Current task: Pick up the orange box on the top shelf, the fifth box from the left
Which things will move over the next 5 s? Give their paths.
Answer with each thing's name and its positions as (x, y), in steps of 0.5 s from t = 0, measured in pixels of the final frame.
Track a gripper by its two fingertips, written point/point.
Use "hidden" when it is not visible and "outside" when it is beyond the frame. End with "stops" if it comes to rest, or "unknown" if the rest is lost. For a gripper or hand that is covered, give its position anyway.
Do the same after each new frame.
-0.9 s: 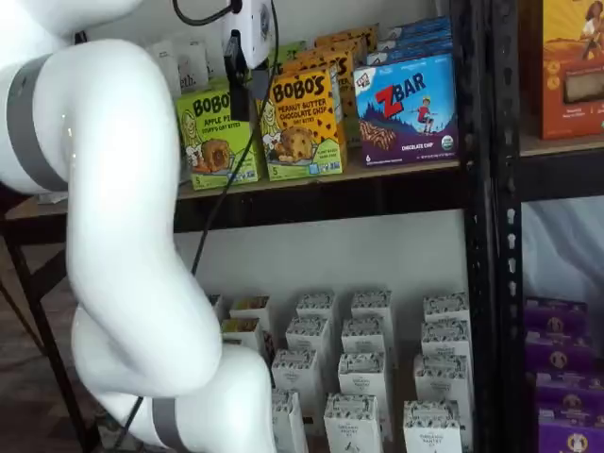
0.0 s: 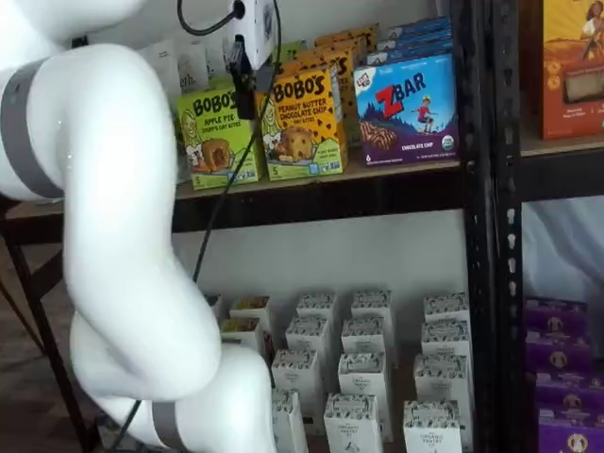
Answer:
gripper: (249, 115)/(266, 91) (263, 91)/(278, 63) (275, 79)/(289, 54) (281, 80)/(294, 55) (287, 91)/(299, 67) (290, 102)/(302, 79) (291, 110)/(303, 88) (292, 112)/(302, 91) (294, 110)/(301, 95) stops

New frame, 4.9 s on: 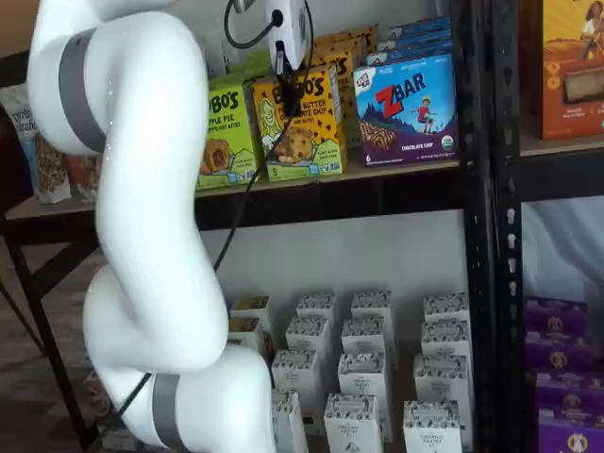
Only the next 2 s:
gripper: (296, 109)/(301, 96) (295, 107)/(299, 98) (291, 105)/(295, 96) (289, 103)/(293, 95) (282, 102)/(287, 94)

